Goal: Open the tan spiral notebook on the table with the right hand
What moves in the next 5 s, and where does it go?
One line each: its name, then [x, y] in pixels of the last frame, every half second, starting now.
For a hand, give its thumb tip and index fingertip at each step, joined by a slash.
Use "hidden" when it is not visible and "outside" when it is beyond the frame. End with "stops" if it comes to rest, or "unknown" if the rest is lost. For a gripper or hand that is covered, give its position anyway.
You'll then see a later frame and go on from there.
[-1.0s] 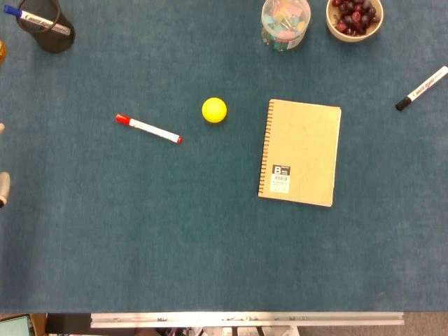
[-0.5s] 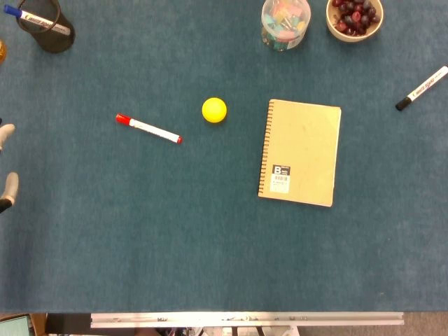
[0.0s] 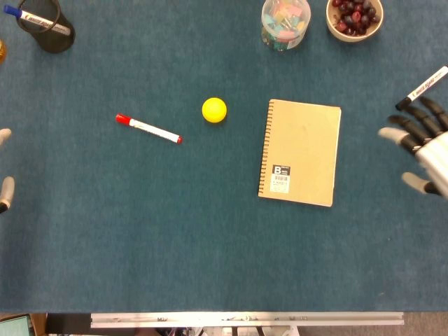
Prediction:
tan spiral notebook: [300, 152] [300, 152] [300, 152] [300, 152] [300, 152] [292, 149] [286, 148] [286, 148] [308, 155] [342, 166] [327, 168]
left robot hand: [9, 178]/[9, 131] [4, 186]/[3, 139] [6, 187]/[6, 141] [6, 188]/[6, 141] [3, 188]/[3, 142] [2, 188]/[1, 142] [4, 187]/[3, 141] [4, 185]/[3, 139] [7, 184]/[7, 138] [12, 185]/[13, 138] [3, 190]/[3, 144]
right robot hand: [404, 176]/[380, 132] [356, 171]/[335, 146] [337, 171]/[316, 147] [334, 166]/[315, 144] [332, 165]/[314, 144] [324, 159]/[308, 143] [316, 154]/[306, 143] [316, 152]/[309, 143] [331, 154]/[327, 148] [348, 155]/[345, 149] [290, 157]/[279, 150]

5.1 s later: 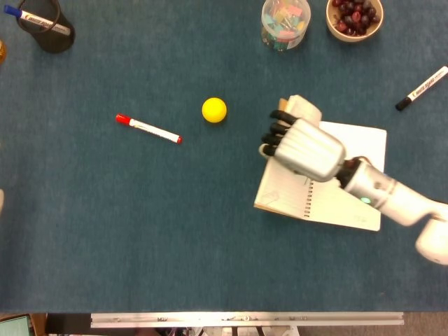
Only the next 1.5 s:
tan spiral notebook: [321, 168] [314, 169] stops
left robot hand: [1, 191]/[0, 145] [0, 193]/[0, 147] outside [22, 170]/[24, 124]
right robot hand: [274, 157]/[262, 150] [263, 156]/[240, 141] [278, 159]/[232, 116] outside

